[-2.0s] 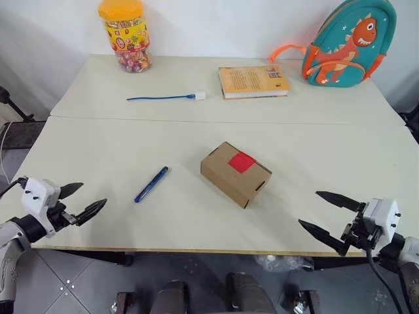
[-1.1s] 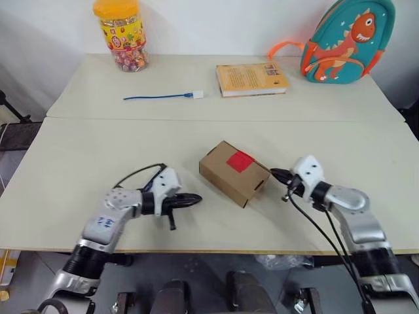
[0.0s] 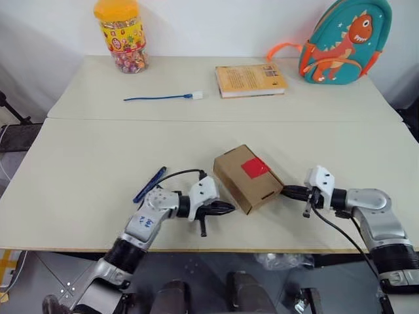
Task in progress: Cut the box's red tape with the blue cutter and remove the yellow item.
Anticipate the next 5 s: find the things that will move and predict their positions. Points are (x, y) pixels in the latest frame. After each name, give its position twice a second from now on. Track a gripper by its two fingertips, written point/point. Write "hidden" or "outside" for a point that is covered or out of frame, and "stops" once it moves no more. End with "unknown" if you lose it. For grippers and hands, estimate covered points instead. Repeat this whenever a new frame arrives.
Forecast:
cardboard box with red tape: (249, 178) (245, 179) (256, 181) (252, 181) (253, 183) (255, 183) (256, 183) (256, 183) (253, 177) stops
blue cutter: (150, 184) (147, 186) (156, 184) (153, 184) (156, 186) (193, 222) (214, 229) stops
left gripper: (234, 207)/(234, 209) (111, 184)/(126, 204) (81, 201)/(103, 219) (143, 178)/(164, 191) (153, 190)/(156, 193) (189, 219)/(189, 226) (211, 225)/(211, 232) stops
right gripper: (281, 188)/(281, 192) (293, 178)/(286, 209) (276, 178)/(270, 220) (278, 183)/(272, 223) (281, 184)/(272, 222) (255, 213)/(254, 256) (242, 223)/(242, 228) (233, 225)/(233, 228) (228, 224)/(229, 227) (234, 232)/(234, 235) (222, 233)/(222, 237)

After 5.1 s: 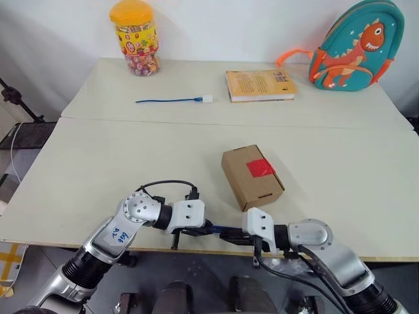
blue cutter: (216, 229) (216, 229) (214, 229) (213, 228) (216, 225) (217, 218) (223, 218) (231, 217) (246, 212) (289, 171) (296, 143)
left gripper: (213, 225)/(213, 233) (213, 226)/(213, 233) (211, 225)/(211, 233) (211, 225)/(211, 232) (212, 221)/(212, 228) (214, 214)/(214, 222) (221, 215)/(221, 222) (209, 208)/(209, 224) (194, 198)/(196, 218) (205, 172)/(206, 176) (246, 165)/(246, 168)
right gripper: (220, 234)/(219, 237) (236, 226)/(236, 230) (229, 226)/(229, 229) (224, 224)/(224, 229) (247, 219)/(246, 229) (244, 220)/(244, 223) (232, 217)/(232, 221) (241, 216)/(241, 220) (259, 211)/(259, 215) (303, 170)/(303, 174) (306, 141)/(306, 144)

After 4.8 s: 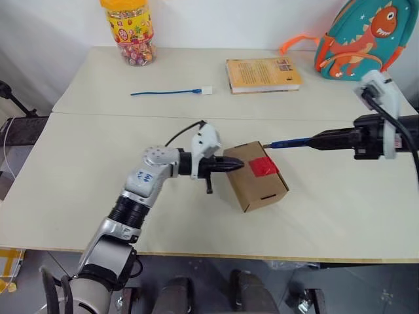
blue cutter: (295, 143) (296, 143) (298, 144) (300, 145) (301, 149) (302, 146) (304, 142) (301, 147) (300, 149) (302, 144) (303, 149)
left gripper: (244, 162)/(244, 166) (250, 168)/(250, 171) (254, 169)/(254, 171) (254, 168)/(254, 171) (254, 169)/(254, 172) (255, 171)/(255, 173) stops
right gripper: (306, 141)/(306, 144) (305, 141)/(305, 144) (306, 142)/(306, 145) (308, 143)/(308, 147) (309, 147)/(309, 150) (311, 144)/(311, 148) (313, 141)/(313, 144) (309, 145)/(309, 148) (309, 147)/(309, 150) (311, 142)/(311, 146) (311, 148)/(311, 151)

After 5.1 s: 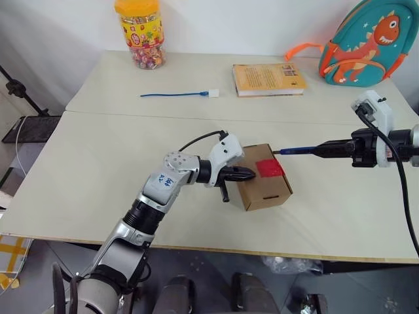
blue cutter: (302, 150) (302, 143) (302, 149) (300, 151) (306, 155) (307, 157) (304, 134) (275, 146) (267, 147) (292, 131) (292, 142)
left gripper: (256, 173)/(256, 176) (256, 173)/(256, 176) (257, 174)/(257, 177) (256, 174)/(256, 177) (257, 175)/(257, 177) (257, 176)/(257, 179) (236, 159)/(236, 162) (242, 190)/(242, 192) (245, 188)/(245, 190) (253, 163)/(253, 166) (255, 170)/(255, 173)
right gripper: (311, 149)/(311, 152) (311, 141)/(311, 144) (310, 148)/(310, 151) (308, 150)/(308, 153) (315, 154)/(315, 158) (316, 156)/(316, 160) (313, 135)/(313, 139) (278, 147)/(276, 150) (272, 147)/(270, 150) (297, 130)/(297, 134) (297, 141)/(297, 145)

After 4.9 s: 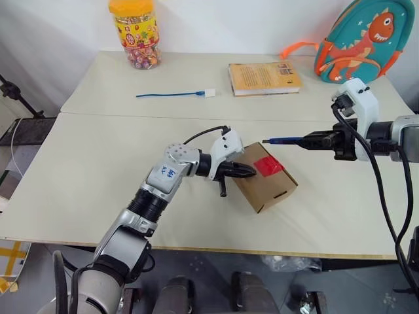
cardboard box with red tape: (262, 177) (259, 176) (259, 176) (261, 177) (268, 181) (272, 188) (272, 191) (270, 190) (268, 188) (266, 186) (258, 183)
blue cutter: (292, 141) (293, 149) (293, 155) (294, 155) (300, 159) (312, 172) (321, 194) (331, 174) (365, 152) (352, 175) (348, 182)
left gripper: (256, 171)/(256, 173) (253, 169)/(253, 172) (253, 170)/(253, 173) (256, 171)/(256, 174) (265, 175)/(265, 177) (270, 181)/(270, 184) (271, 184)/(271, 187) (268, 183)/(268, 185) (234, 164)/(234, 167) (206, 174)/(206, 178) (223, 183)/(223, 187)
right gripper: (297, 139)/(297, 143) (298, 148)/(298, 152) (298, 154)/(298, 157) (299, 153)/(300, 157) (306, 156)/(307, 160) (318, 171)/(319, 175) (329, 196)/(329, 200) (343, 177)/(342, 182) (371, 161)/(368, 164) (373, 166)/(353, 171) (300, 169)/(294, 172)

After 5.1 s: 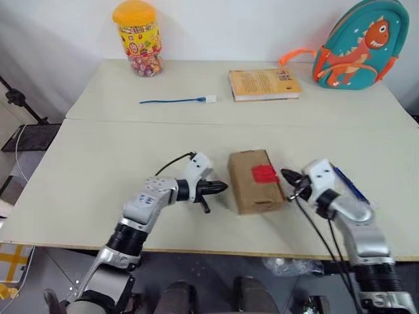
cardboard box with red tape: (256, 182) (247, 187) (241, 195) (243, 197) (246, 198) (247, 199) (248, 201) (247, 201) (257, 198) (269, 195) (291, 188)
blue cutter: (349, 183) (348, 183) (348, 183) (351, 186) (353, 188) (352, 188) (349, 190) (348, 188) (353, 189) (361, 191) (367, 193)
left gripper: (228, 184)/(228, 188) (225, 190)/(224, 193) (219, 196)/(219, 198) (225, 189)/(225, 192) (231, 183)/(231, 186) (235, 182)/(235, 184) (238, 185)/(237, 188) (236, 185)/(236, 188) (243, 184)/(243, 186) (252, 182)/(252, 184) (264, 179)/(264, 182)
right gripper: (282, 169)/(281, 172) (266, 181)/(265, 185) (263, 190)/(260, 193) (273, 190)/(264, 194) (283, 190)/(268, 194) (288, 187)/(268, 194) (288, 192)/(270, 203) (272, 196)/(270, 199) (274, 193)/(273, 195) (282, 188)/(281, 190) (300, 175)/(300, 178)

